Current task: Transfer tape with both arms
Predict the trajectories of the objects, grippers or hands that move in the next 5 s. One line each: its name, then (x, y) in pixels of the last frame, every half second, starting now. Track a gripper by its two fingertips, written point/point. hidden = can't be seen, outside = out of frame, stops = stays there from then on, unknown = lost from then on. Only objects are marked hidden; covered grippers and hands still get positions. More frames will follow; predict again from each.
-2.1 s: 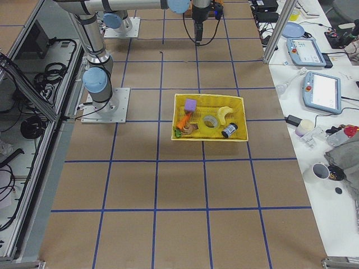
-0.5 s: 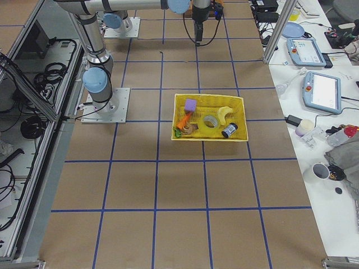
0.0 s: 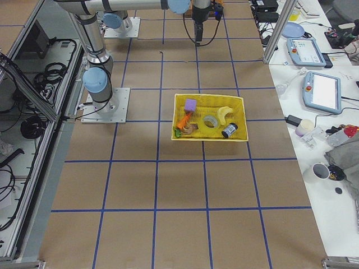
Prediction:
yellow tape roll: (210, 124) (210, 124) (210, 124) (210, 124) (210, 124) (212, 120) (217, 107) (222, 95) (220, 73) (215, 59) (209, 58)
robot's right gripper: (197, 35)/(197, 46) (198, 37)/(199, 48) (206, 63)/(209, 75) (213, 95)/(218, 108) (212, 117)/(216, 131) (209, 124)/(212, 135) (211, 128)/(212, 131) (223, 112)/(224, 115) (225, 76)/(226, 79) (214, 55)/(214, 58) (206, 57)/(206, 59)

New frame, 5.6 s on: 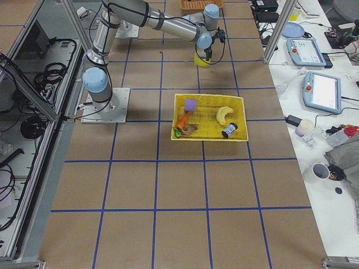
robot's left gripper: outside/(190, 1) outside/(192, 4) (201, 11)/(202, 16) (207, 30)/(208, 36) (208, 43)/(209, 49) (201, 50)/(202, 55) (202, 51)/(202, 55) (203, 50)/(203, 51) (205, 27)/(205, 28) (203, 4)/(202, 5) outside
robot's right gripper: (205, 54)/(207, 61) (206, 37)/(208, 47) (197, 34)/(198, 44) stops

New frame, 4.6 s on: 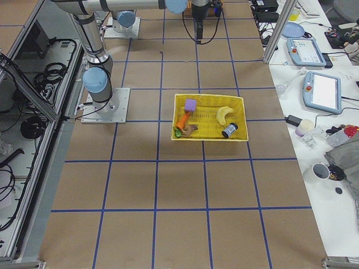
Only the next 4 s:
robot's left gripper: outside/(201, 1) outside outside outside outside outside outside outside/(193, 1) outside/(192, 3)

